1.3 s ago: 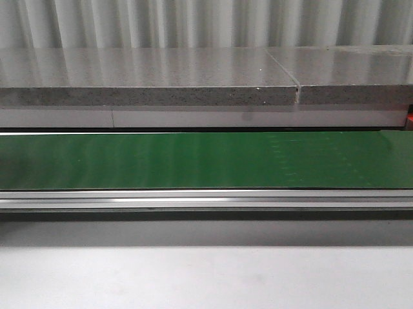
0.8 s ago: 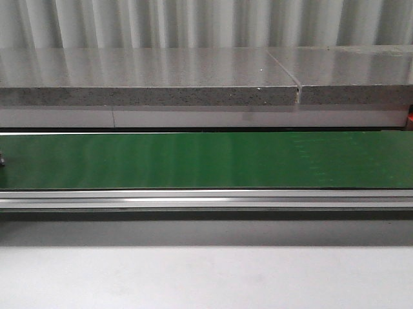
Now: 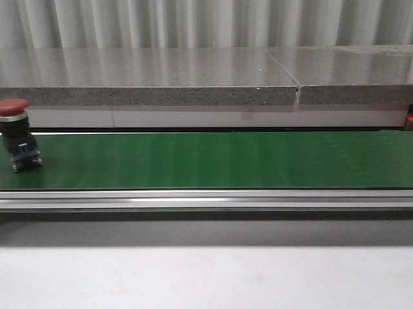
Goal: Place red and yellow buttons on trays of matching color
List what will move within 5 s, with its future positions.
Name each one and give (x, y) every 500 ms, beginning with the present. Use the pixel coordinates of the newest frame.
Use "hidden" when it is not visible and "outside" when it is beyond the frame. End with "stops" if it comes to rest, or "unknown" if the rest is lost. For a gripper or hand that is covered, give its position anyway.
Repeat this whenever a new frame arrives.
red mushroom push button: (19, 135) (43, 135) (69, 135) (95, 135) (123, 134) (150, 134) (173, 134) (197, 134) (222, 133) (250, 133) (278, 133)

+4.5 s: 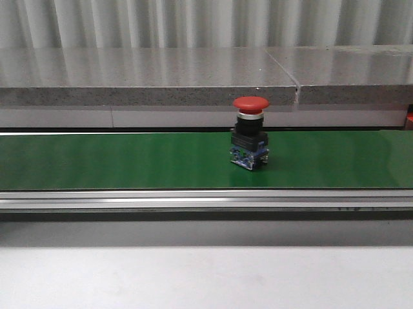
red mushroom push button: (250, 133) (278, 133) (305, 133) (330, 133) (357, 132) (381, 132) (407, 132) (412, 127) (412, 121) hidden hidden
yellow mushroom push button: hidden hidden (1, 138) (17, 136) (42, 136) (65, 136) (92, 136) (117, 136) (143, 136) (169, 135) (195, 135)

